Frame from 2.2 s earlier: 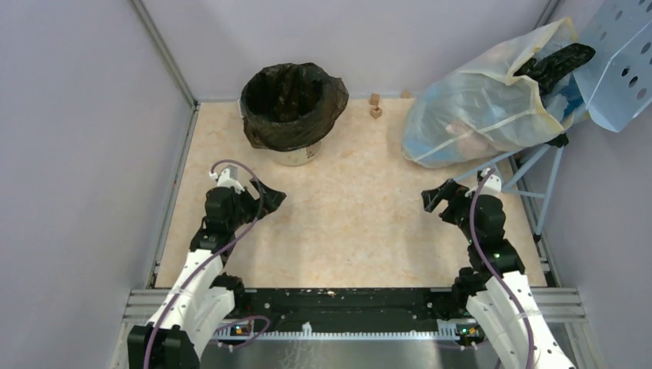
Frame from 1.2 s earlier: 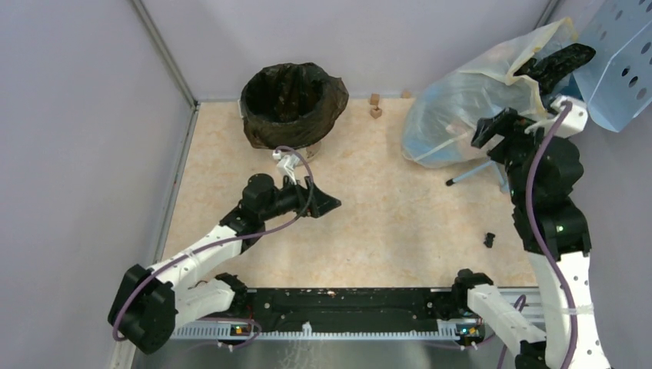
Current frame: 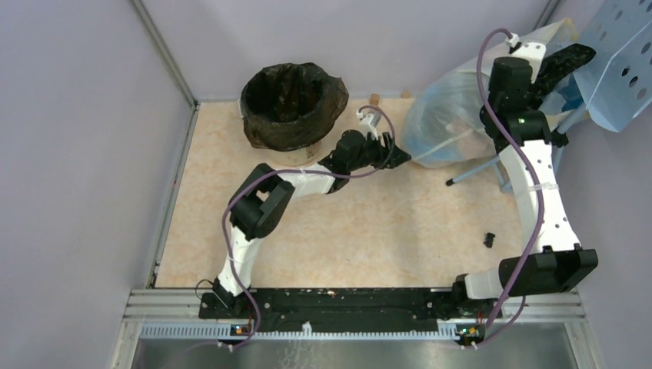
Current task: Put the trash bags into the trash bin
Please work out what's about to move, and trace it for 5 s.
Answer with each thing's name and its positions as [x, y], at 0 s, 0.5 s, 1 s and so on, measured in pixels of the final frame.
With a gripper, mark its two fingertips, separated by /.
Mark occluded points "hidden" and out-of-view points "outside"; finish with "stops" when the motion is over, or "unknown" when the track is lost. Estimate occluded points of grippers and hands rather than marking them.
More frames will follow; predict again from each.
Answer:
black trash bag: [553, 68] [537, 75] [516, 86] [506, 98] [503, 106] [496, 98] [495, 98] [495, 98] [495, 98] [495, 98] [474, 99]
robot's left gripper: [400, 156]/[410, 156] [415, 145]/[416, 144] [401, 127]/[404, 127] [385, 133]/[398, 134] [405, 154]/[419, 157] [411, 138]/[427, 145] [404, 137]/[421, 148] [352, 133]/[376, 144] [320, 136]/[348, 143] [292, 133]/[321, 136] [294, 134]/[322, 138]
robot's right gripper: [511, 100]/[512, 100] [469, 96]/[470, 96] [428, 107]/[428, 107] [428, 107]/[455, 107] [471, 119]/[509, 127] [495, 111]/[527, 124] [491, 95]/[523, 109] [492, 92]/[527, 106] [493, 90]/[528, 103] [508, 102]/[508, 102] [541, 69]/[541, 69]

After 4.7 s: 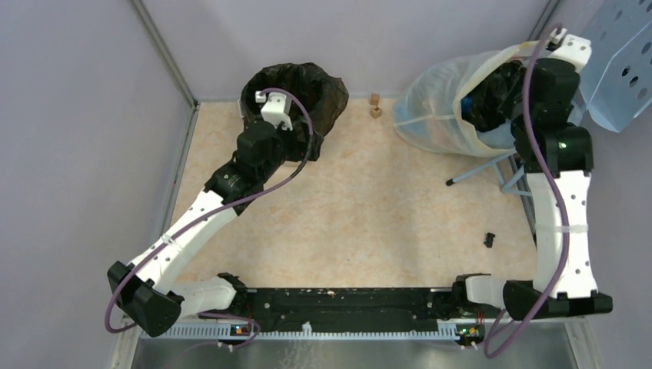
black trash bag: [495, 98] [455, 100] [368, 187] [361, 219] [358, 235] [358, 235] [357, 235] [356, 231] [359, 212] [357, 220] [364, 225]
robot's left gripper: [293, 134]/[322, 137] [294, 135]/[322, 140] [321, 166]/[341, 176] [324, 193]/[344, 199] [324, 207]/[343, 214] [349, 205]/[366, 217] [350, 213]/[373, 225] [334, 207]/[356, 215] [329, 188]/[354, 192] [315, 205]/[330, 203] [306, 222]/[326, 219]
robot's right gripper: [518, 94]/[519, 94] [526, 50]/[527, 50] [378, 175]/[378, 175] [367, 228]/[381, 221] [381, 216]/[394, 212] [394, 226]/[404, 226] [374, 230]/[388, 231] [377, 225]/[377, 225] [379, 200]/[380, 200] [382, 201]/[382, 200] [397, 210]/[398, 210]

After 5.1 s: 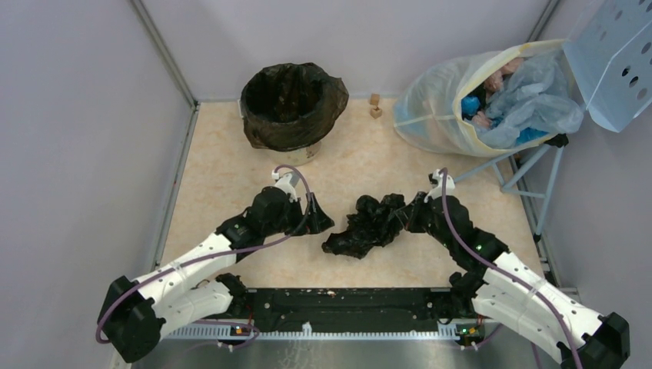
black trash bag: [366, 226] [365, 229] [366, 225] [357, 216] [346, 213] [339, 214] [344, 215] [356, 221] [354, 225] stops
robot's left gripper: [311, 225]/[333, 222] [319, 243]/[338, 238] [335, 261]/[338, 260] [303, 221]/[303, 221] [282, 209]/[282, 209] [286, 213]/[286, 213] [296, 236]/[296, 236] [309, 252]/[309, 252] [295, 220]/[319, 218] [320, 201]/[340, 201] [341, 197]/[359, 193]
robot's right gripper: [397, 211]/[397, 211] [395, 212]/[395, 212] [395, 211]/[396, 211] [423, 209]/[424, 209] [420, 208]/[426, 209] [388, 222]/[403, 221] [399, 207]/[399, 207] [417, 196]/[417, 196] [411, 198]/[429, 202] [406, 206]/[420, 210] [404, 207]/[412, 210]

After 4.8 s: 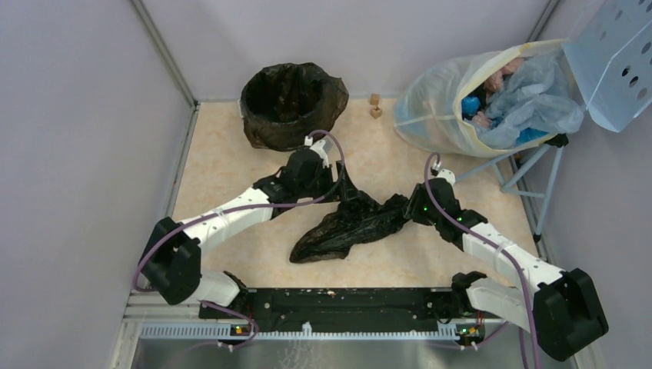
black trash bag: [351, 226] [351, 226] [354, 220] [357, 212] [345, 215] [340, 216] [340, 216] [350, 205] [332, 210] [332, 211] [349, 199]
robot's left gripper: [339, 196]/[359, 193] [337, 205]/[354, 197] [352, 198]/[352, 198] [308, 182]/[308, 182] [309, 181]/[309, 181] [316, 188]/[316, 188] [314, 187]/[314, 187] [291, 188]/[291, 188] [294, 180]/[294, 180] [307, 186]/[307, 186] [305, 190]/[305, 190]
robot's right gripper: [405, 208]/[413, 211] [404, 208]/[413, 211] [409, 209]/[410, 209] [426, 206]/[426, 206] [409, 211]/[423, 213] [379, 205]/[397, 200] [393, 201]/[394, 200] [419, 179]/[419, 179] [397, 187]/[412, 188] [341, 201]/[352, 185] [354, 172]/[355, 172]

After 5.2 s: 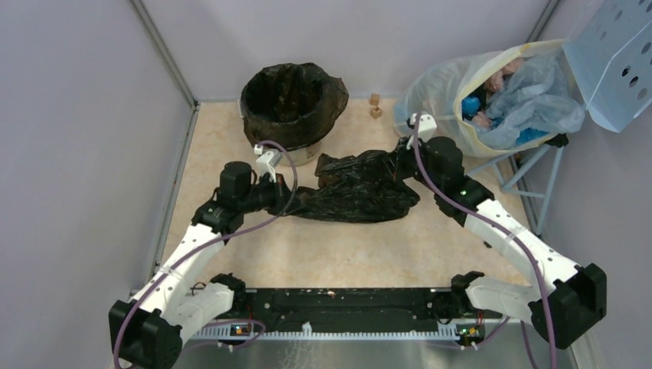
black trash bag: [359, 192] [367, 192] [366, 197] [363, 203] [365, 207] [365, 209] [365, 212] [352, 214] [345, 212] [356, 207] [365, 195]
robot's left gripper: [304, 203]/[304, 203] [300, 196]/[315, 203] [317, 192]/[329, 192] [326, 186]/[339, 185] [323, 219]/[336, 216] [337, 195]/[337, 195] [338, 186]/[338, 186] [339, 170]/[339, 170] [328, 161]/[340, 166] [247, 139]/[276, 132] [232, 126]/[255, 111]
robot's right gripper: [382, 157]/[383, 157] [382, 168]/[382, 168] [376, 177]/[377, 177] [378, 185]/[378, 185] [379, 186]/[379, 186] [374, 199]/[390, 192] [361, 196]/[380, 176] [361, 197]/[380, 174] [359, 188]/[359, 187] [378, 181]/[379, 180] [393, 175]/[393, 175]

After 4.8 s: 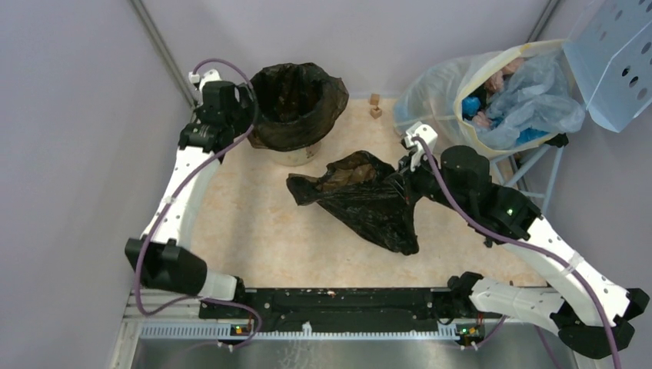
black trash bag: [363, 199] [370, 188] [382, 165] [387, 124] [347, 122] [312, 136] [315, 140] [317, 143] [313, 149] [320, 144] [330, 132]
trash bin with black liner: [293, 111] [295, 111] [304, 110] [327, 127] [354, 155] [354, 165] stops
robot's left gripper: [230, 129]/[257, 114] [235, 121]/[254, 107] [259, 116]/[259, 116] [282, 126]/[282, 126] [306, 142]/[307, 142] [295, 149]/[308, 147] [250, 134]/[266, 130] [257, 112]/[282, 113] [282, 116]/[300, 125] [300, 125]/[300, 125] [303, 106]/[303, 106]
robot's right gripper: [386, 177]/[387, 176] [398, 176]/[398, 176] [427, 134]/[427, 133] [427, 57]/[428, 57] [371, 44]/[371, 44] [344, 80]/[344, 80] [355, 99]/[355, 99] [355, 107]/[355, 107] [352, 111]/[352, 111] [349, 106]/[354, 103] [374, 84]/[396, 83]

